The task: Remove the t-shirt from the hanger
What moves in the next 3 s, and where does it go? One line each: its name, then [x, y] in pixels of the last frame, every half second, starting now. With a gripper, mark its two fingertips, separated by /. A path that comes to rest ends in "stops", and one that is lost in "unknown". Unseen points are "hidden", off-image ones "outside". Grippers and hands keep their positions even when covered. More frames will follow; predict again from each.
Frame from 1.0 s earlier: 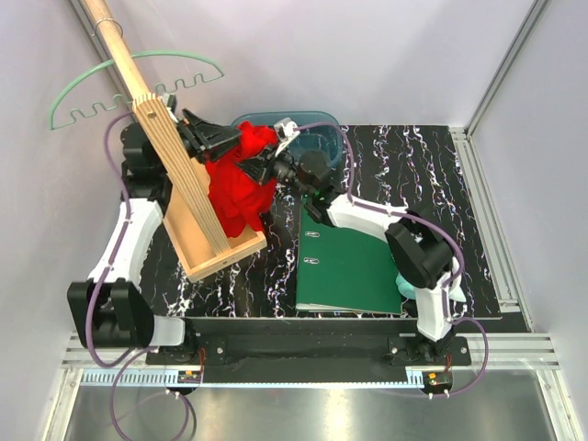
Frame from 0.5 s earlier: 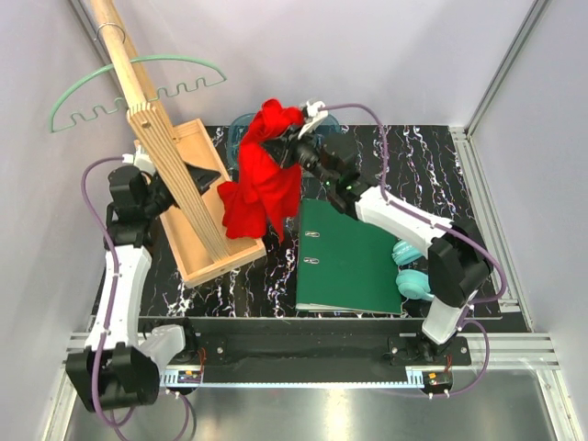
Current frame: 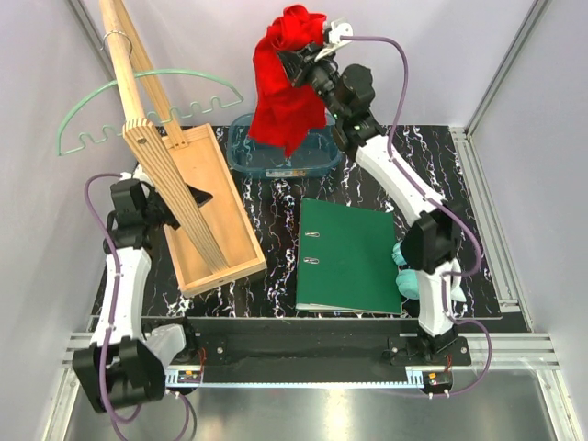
red t-shirt: [288, 81] [288, 104] [296, 134] [296, 144] [298, 146] stops
green wire hanger: [148, 104] [142, 93] [145, 92] [147, 97] [149, 91] [147, 99] [147, 99]
robot's left gripper: [196, 209]/[210, 195] [176, 219]/[188, 201] [173, 231]/[185, 210] [178, 235]/[188, 214] [178, 235]/[188, 213] [172, 238]/[181, 214] [171, 246]/[181, 222]
robot's right gripper: [278, 48]/[280, 47] [286, 72]/[287, 71] [290, 125]/[292, 126] [293, 148]/[295, 149] [292, 149]/[314, 156] [303, 134]/[329, 139] [312, 183]/[338, 188]

